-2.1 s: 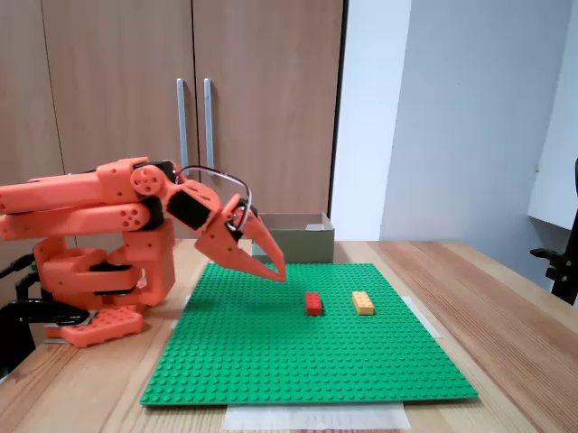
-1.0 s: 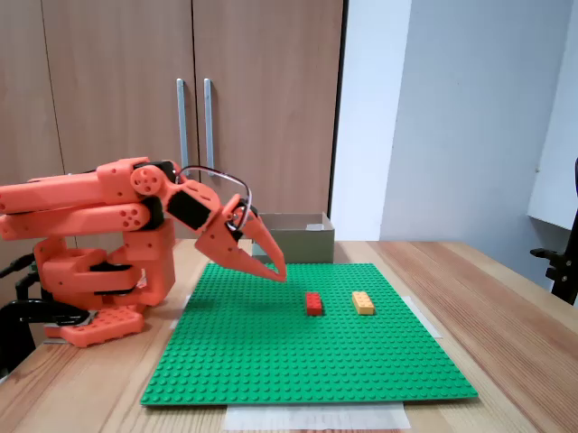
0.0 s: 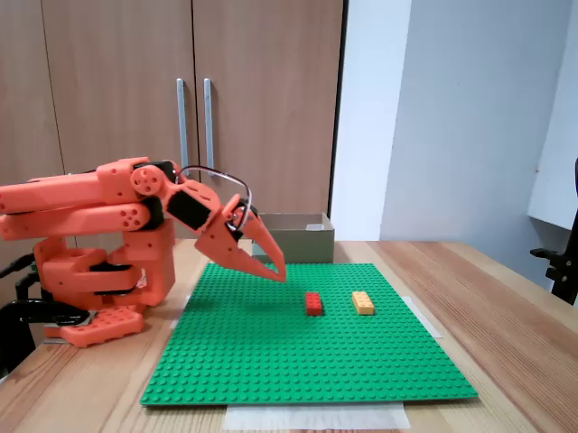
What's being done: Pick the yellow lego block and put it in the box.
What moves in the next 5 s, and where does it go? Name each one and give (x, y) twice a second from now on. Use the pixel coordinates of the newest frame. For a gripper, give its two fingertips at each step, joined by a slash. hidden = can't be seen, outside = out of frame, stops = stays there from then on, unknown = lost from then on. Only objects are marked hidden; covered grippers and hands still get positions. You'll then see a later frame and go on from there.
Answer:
gripper: (279, 295)/(279, 295) (279, 295)/(279, 295) (279, 295)/(279, 295) (279, 295)/(279, 295) (279, 296)/(279, 296) (278, 289)/(278, 289) (276, 260)/(278, 259) (296, 229)/(300, 227) (323, 242)/(335, 237) (348, 251)/(359, 246) (368, 268)/(383, 261)

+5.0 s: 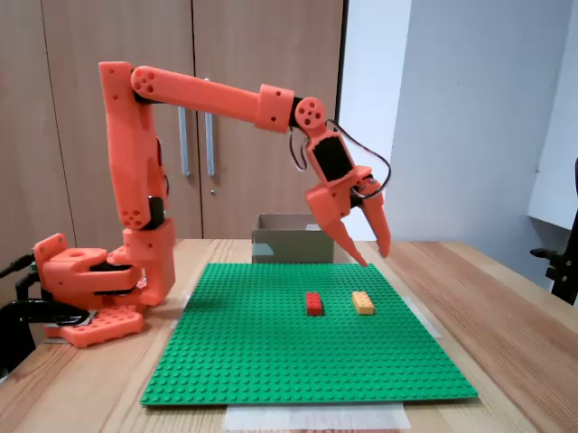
gripper: (368, 268)/(383, 261) (364, 276)/(380, 269) (362, 278)/(378, 270) (360, 280)/(376, 273) (356, 290)/(373, 284) (351, 297)/(374, 291) (351, 296)/(376, 292) (351, 299)/(375, 296) (349, 301)/(374, 298) (349, 307)/(373, 304) (351, 310)/(375, 307)

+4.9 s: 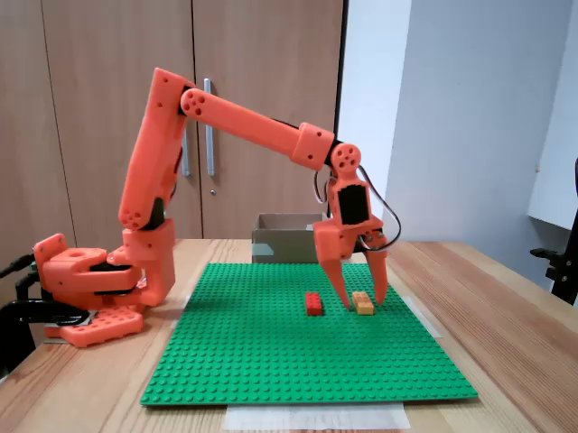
yellow lego block: (363, 303) (362, 303) (361, 303) (359, 303) (354, 303) (356, 275) (347, 224) (329, 190) (302, 187) (298, 193) (294, 192)
gripper: (351, 309)/(375, 306) (350, 309)/(372, 305) (347, 307)/(368, 304) (348, 307)/(357, 305) (344, 306)/(354, 304) (349, 278)/(359, 275) (348, 231)/(357, 226) (309, 187)/(316, 182) (294, 188)/(299, 183) (294, 197)/(298, 193) (291, 194)/(295, 190)

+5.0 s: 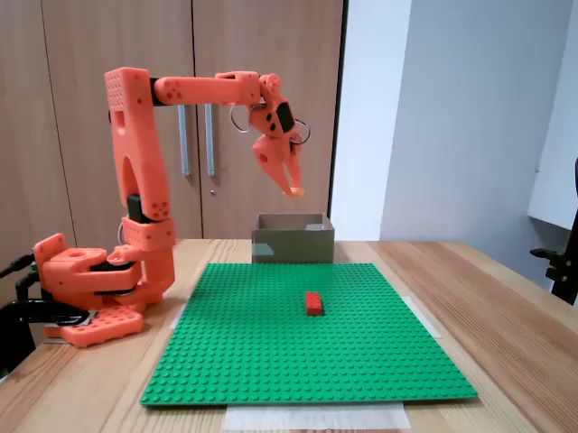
yellow lego block: (294, 192) (297, 204) (296, 210) (296, 214) (295, 218) (302, 220) (306, 222) (305, 219) (301, 217) (300, 216) hidden
gripper: (291, 194)/(295, 190) (294, 207)/(298, 203) (296, 218)/(300, 215) (293, 220)/(296, 216) (291, 219)/(295, 216) (301, 221)/(305, 218) (302, 227)/(306, 223) (302, 222)/(306, 218) (298, 219)/(302, 216) stops

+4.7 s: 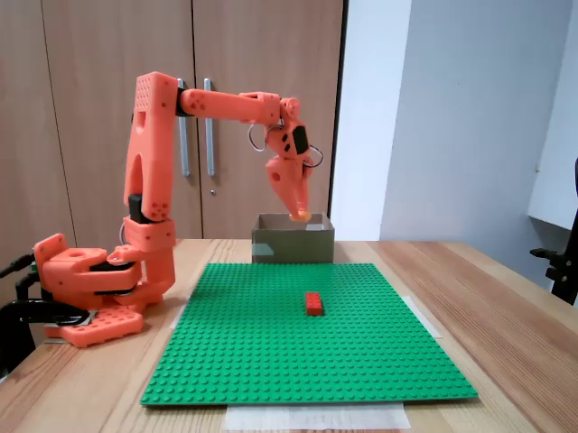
gripper: (297, 218)/(301, 215) (298, 218)/(302, 214) (298, 218)/(305, 211) (319, 186)/(324, 179) (330, 185)/(331, 185) (320, 197)/(320, 197) (303, 234)/(303, 234) (289, 274)/(289, 274) (278, 296)/(278, 296) stops

